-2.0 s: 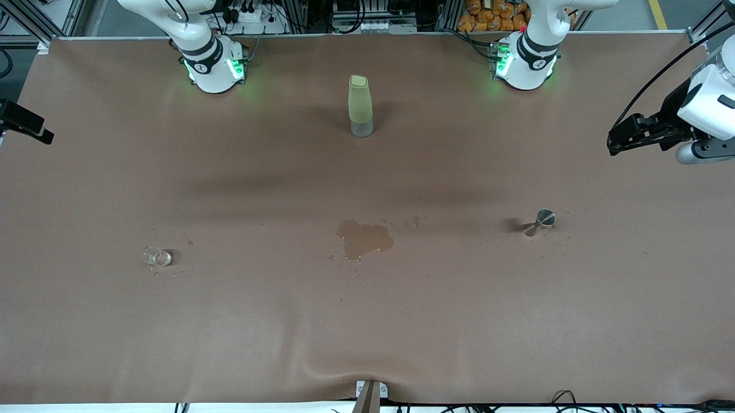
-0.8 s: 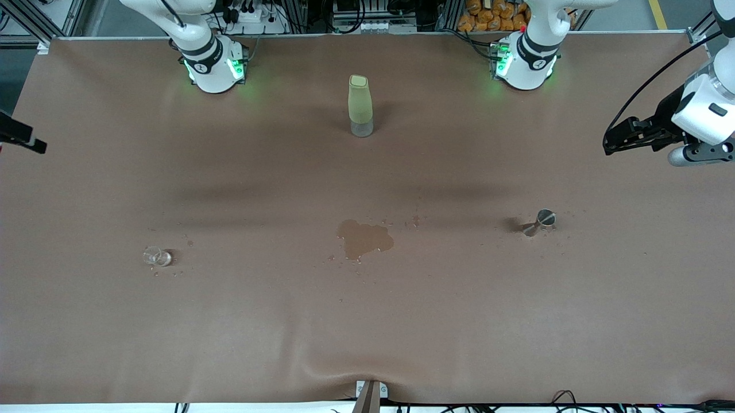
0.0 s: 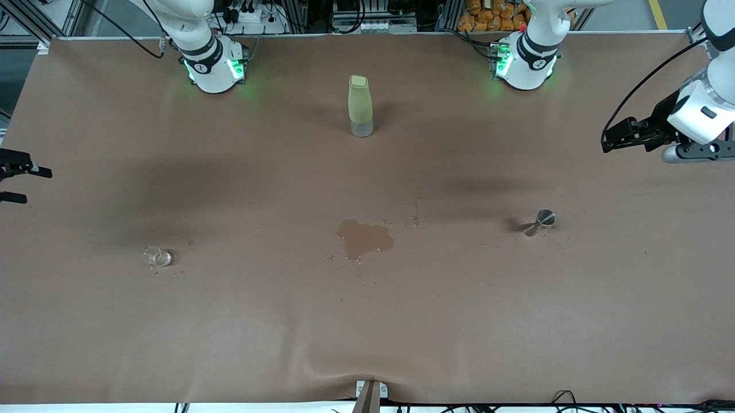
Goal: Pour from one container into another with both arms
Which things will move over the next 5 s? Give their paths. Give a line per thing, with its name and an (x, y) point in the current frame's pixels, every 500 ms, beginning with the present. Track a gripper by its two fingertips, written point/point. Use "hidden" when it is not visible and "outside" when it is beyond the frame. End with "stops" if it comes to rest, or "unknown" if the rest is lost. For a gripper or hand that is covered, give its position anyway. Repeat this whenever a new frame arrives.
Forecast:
robot's left gripper: (605, 150)/(644, 149) (603, 152)/(637, 160) (604, 160)/(626, 178) (588, 180)/(603, 201) (582, 196)/(596, 222) (573, 207)/(584, 234) (560, 213)/(566, 236) (549, 212)/(555, 234) (542, 212)/(548, 233) (538, 214)/(544, 234) (535, 216)/(540, 233)
robot's right gripper: (28, 199)/(51, 175) (45, 225)/(60, 195) (80, 248)/(91, 215) (117, 258)/(127, 228) (130, 260)/(140, 230) (136, 270)/(148, 241) (146, 280)/(159, 251) (153, 284)/(166, 255) (157, 283)/(170, 255) (164, 284)/(176, 255) (169, 282)/(179, 259)

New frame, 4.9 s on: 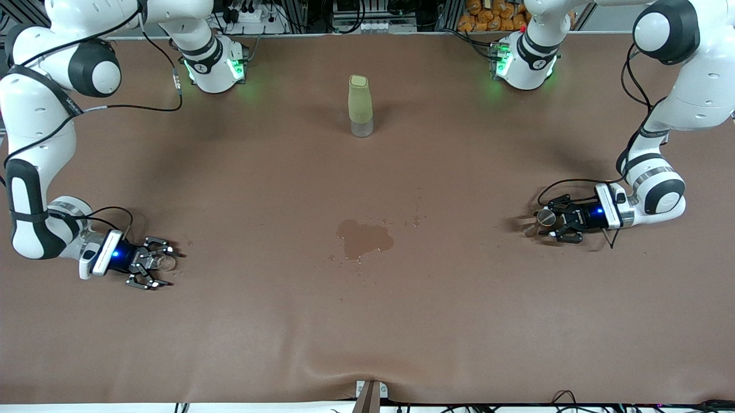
small clear glass beaker: (164, 263) (165, 265) (165, 265) (168, 266) (180, 271) (204, 275) (229, 279) (250, 278) (270, 278) (285, 264) (307, 241)
steel jigger: (540, 223) (540, 223) (540, 223) (540, 223) (540, 224) (522, 229) (499, 234) (452, 235) (410, 237) (383, 236) (371, 238)
robot's left gripper: (535, 215)/(540, 233) (534, 217)/(538, 233) (534, 218)/(538, 232) (532, 218)/(535, 232) (531, 223)/(533, 233) (527, 228)/(528, 235) (491, 233)/(491, 240) (440, 240)/(440, 247) (404, 239)/(404, 246) (374, 236)/(374, 243) (365, 240)/(366, 247)
robot's right gripper: (167, 284)/(179, 256) (176, 276)/(180, 267) (179, 274)/(181, 269) (185, 273)/(186, 268) (200, 278)/(201, 273) (217, 284)/(218, 279) (252, 284)/(252, 278) (275, 284)/(275, 277) (297, 282)/(297, 276) (310, 272)/(311, 266) (339, 244)/(340, 237)

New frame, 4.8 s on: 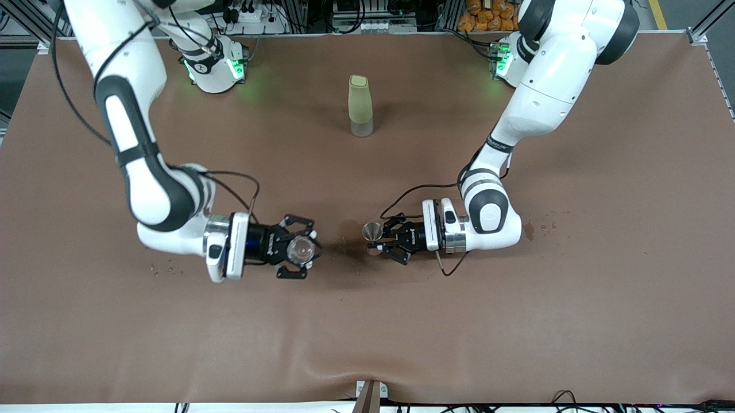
small clear glass beaker: (301, 249) (320, 225) (340, 205) (357, 189) (363, 188) (365, 188) (364, 192) stops
robot's right gripper: (330, 254)/(330, 248) (347, 229)/(348, 223) (368, 207)/(369, 201) (383, 193)/(385, 187) (387, 191)/(389, 186) (391, 188)/(393, 185) (388, 192)/(390, 189) stops

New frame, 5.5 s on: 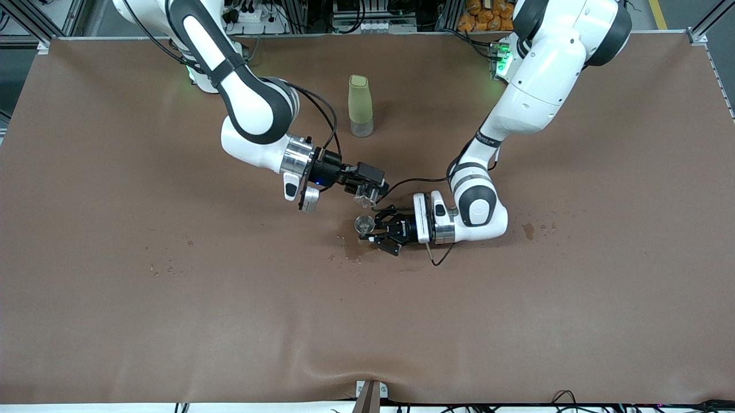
small clear glass beaker: (366, 195) (367, 196) (367, 196) (366, 198) (367, 200) (368, 199) (345, 213) (313, 233) (281, 252) (221, 263) (177, 265)
steel jigger: (364, 231) (365, 231) (365, 231) (365, 231) (368, 232) (377, 237) (397, 240) (418, 243) (440, 245) (480, 240) (518, 231)
robot's left gripper: (358, 230)/(358, 237) (357, 230)/(358, 237) (358, 230)/(359, 237) (358, 230)/(359, 237) (360, 230)/(360, 238) (368, 237)/(369, 244) (382, 243)/(383, 250) (406, 245)/(407, 252) (430, 245)/(430, 252) (472, 237)/(472, 244) (509, 227)/(508, 234)
robot's right gripper: (392, 193)/(394, 191) (396, 190)/(397, 189) (395, 191)/(396, 190) (394, 193)/(395, 193) (394, 195)/(394, 195) (395, 194)/(396, 194) (397, 197)/(398, 194) (368, 219)/(370, 215) (314, 253)/(316, 249) (246, 268)/(247, 263) (200, 270)/(202, 265)

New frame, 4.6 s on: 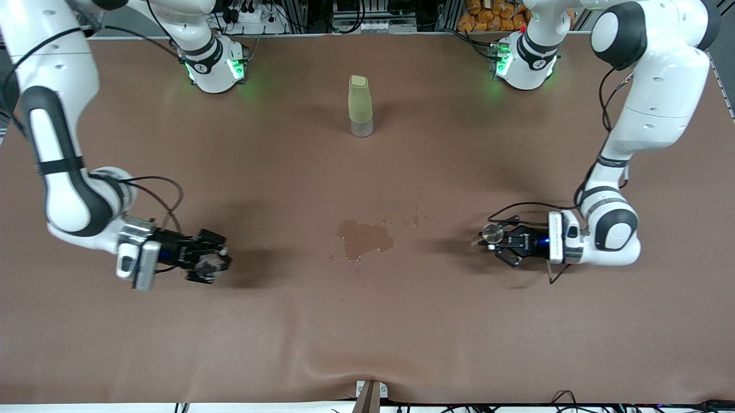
small clear glass beaker: (209, 265) (171, 265) (154, 266) (144, 263) stops
steel jigger: (488, 239) (524, 229) (540, 225) (547, 222) stops
robot's left gripper: (479, 235)/(479, 242) (516, 225)/(515, 232) (539, 222)/(538, 229) (534, 219)/(534, 226) (539, 220)/(539, 226) (537, 219)/(537, 226) (540, 218)/(541, 227) (540, 216)/(540, 229) (545, 208)/(546, 238) (573, 211)/(574, 242) (610, 210)/(610, 240)
robot's right gripper: (233, 268)/(234, 264) (194, 269)/(196, 264) (169, 275)/(171, 270) (165, 272)/(167, 268) (165, 269)/(167, 264) (157, 275)/(166, 257) (146, 277)/(160, 249) (128, 272)/(141, 242) (118, 271)/(129, 239) (111, 273)/(125, 240) (97, 264)/(119, 234)

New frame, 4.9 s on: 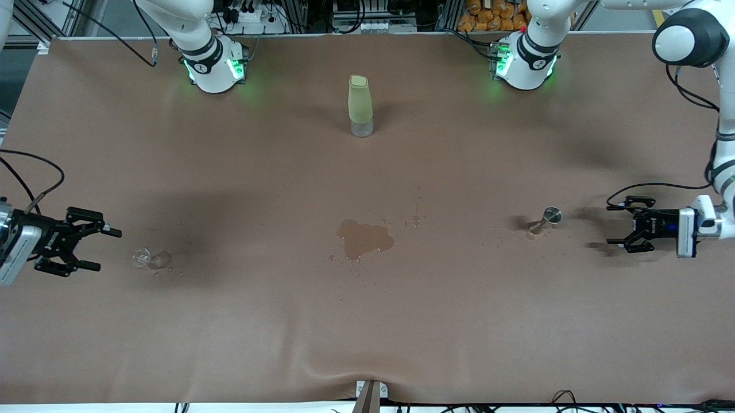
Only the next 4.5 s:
robot's left gripper: (606, 210)/(607, 240) (625, 208)/(626, 237) (646, 202)/(655, 231) (656, 192)/(674, 220) (646, 177)/(677, 203) (630, 162)/(668, 183) (598, 161)/(640, 175) (610, 167)/(654, 179) (611, 159)/(657, 167) (617, 163)/(664, 165)
robot's right gripper: (101, 267)/(120, 236) (65, 243)/(99, 222) (27, 199)/(65, 191) (34, 161)/(75, 163) (35, 145)/(81, 145) (28, 144)/(75, 145) stops

